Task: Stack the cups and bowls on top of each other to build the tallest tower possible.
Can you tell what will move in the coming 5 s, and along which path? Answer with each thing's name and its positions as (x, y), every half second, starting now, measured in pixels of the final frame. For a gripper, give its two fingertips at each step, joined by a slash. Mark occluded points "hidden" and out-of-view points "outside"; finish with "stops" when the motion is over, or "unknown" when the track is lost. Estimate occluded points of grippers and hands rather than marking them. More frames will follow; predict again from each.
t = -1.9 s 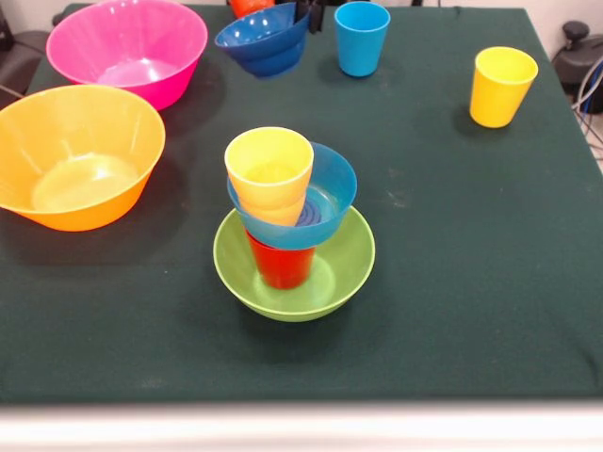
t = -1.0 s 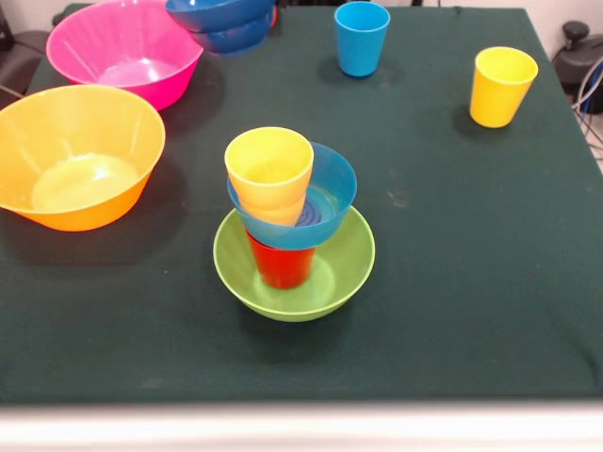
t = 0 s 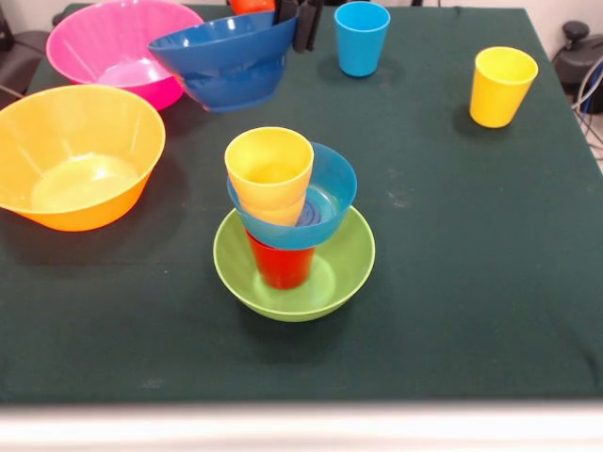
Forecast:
dark blue bowl: (226, 58) (244, 68) (245, 67) (242, 46) (235, 25) (227, 11) (224, 11) (226, 26) (225, 67) (226, 106) (250, 126)
gripper: (293, 47)/(293, 47) (315, 60)/(315, 60) (314, 65)/(314, 65) (311, 48)/(311, 48) (307, 17)/(307, 17) (300, 0)/(300, 0) outside (298, 17)/(298, 17) (295, 65)/(295, 65) (298, 105)/(298, 105) (326, 125)/(326, 125)

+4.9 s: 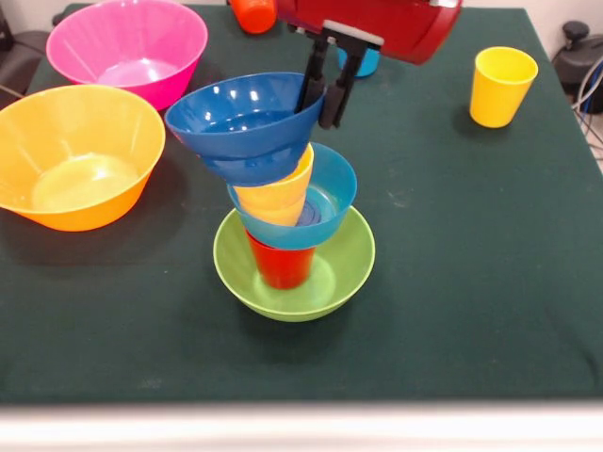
dark blue bowl: (246, 126) (268, 123) (244, 95) (225, 82) (222, 90) (236, 98) (241, 80) (239, 60) (237, 55) (237, 66) (239, 84)
gripper: (313, 122)/(313, 122) (341, 122)/(341, 122) (324, 99)/(324, 99) (295, 79)/(295, 79) (283, 92)/(283, 92) (296, 111)/(296, 111) (299, 94)/(299, 94) (300, 72)/(300, 72) (300, 60)/(300, 60) (299, 71)/(299, 71) (299, 92)/(299, 92)

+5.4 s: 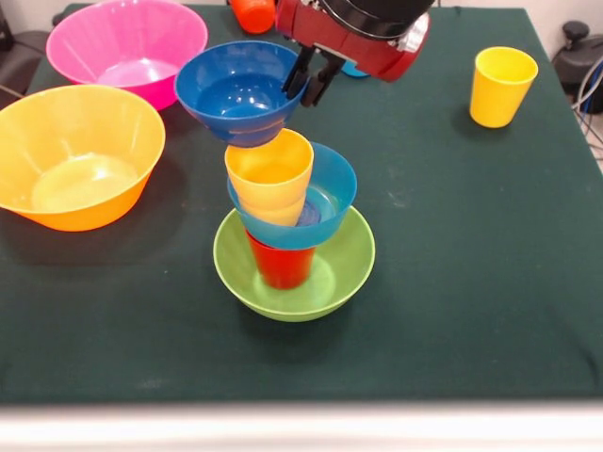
dark blue bowl: (242, 92) (248, 105) (252, 113) (261, 124) (265, 133) stops
gripper: (301, 103)/(301, 103) (307, 114)/(307, 114) (313, 123)/(313, 123) (330, 129)/(314, 123) (348, 135)/(301, 115) (344, 132)/(297, 111) (364, 89)/(318, 67) (404, 61)/(355, 41) (457, 46)/(407, 29) (490, 56)/(443, 44) (487, 49)/(444, 41)

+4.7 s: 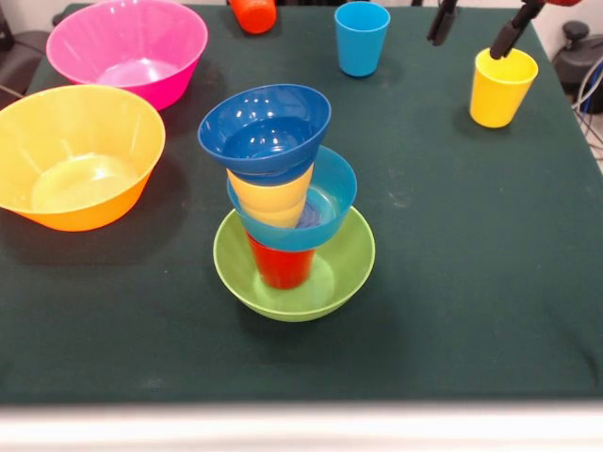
light blue cup: (361, 38) (361, 38) (361, 38) (361, 38) (361, 38) (361, 38) (361, 38) (361, 38) (361, 38) (340, 30) (326, 25)
gripper: (492, 57)/(446, 46) (483, 45)/(441, 37) (459, 15)/(421, 8) (440, 28)/(405, 22) (418, 32)/(385, 26) outside outside (409, 14)/(379, 10) (396, 30)/(368, 26) (361, 34)/(358, 34) (348, 31)/(348, 31)

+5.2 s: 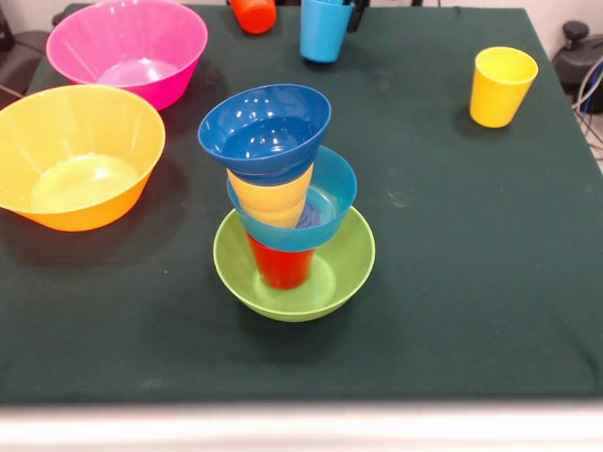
light blue cup: (325, 25) (325, 25) (325, 26) (325, 26) (325, 26) (325, 25) (329, 12) (323, 4) (315, 1) hidden hidden
gripper: (348, 32)/(348, 32) (348, 32)/(348, 32) (348, 33)/(348, 33) (348, 34)/(348, 34) (348, 34)/(348, 34) (349, 32)/(349, 32) (355, 20)/(355, 20) (354, 8)/(354, 8) outside outside outside

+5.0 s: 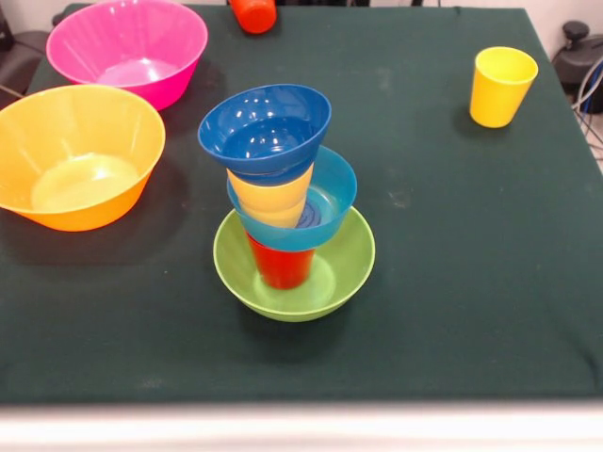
light blue cup: hidden hidden (226, 2) (215, 17) (242, 43) (269, 31) (263, 22) (260, 12) (263, 25) (269, 37) (270, 35)
gripper: outside outside outside (261, 11)/(261, 11) (287, 43)/(287, 43) (313, 28)/(313, 28) (310, 15)/(310, 15) (307, 1)/(307, 1) (309, 15)/(309, 15) (311, 36)/(311, 36) (312, 35)/(312, 35)

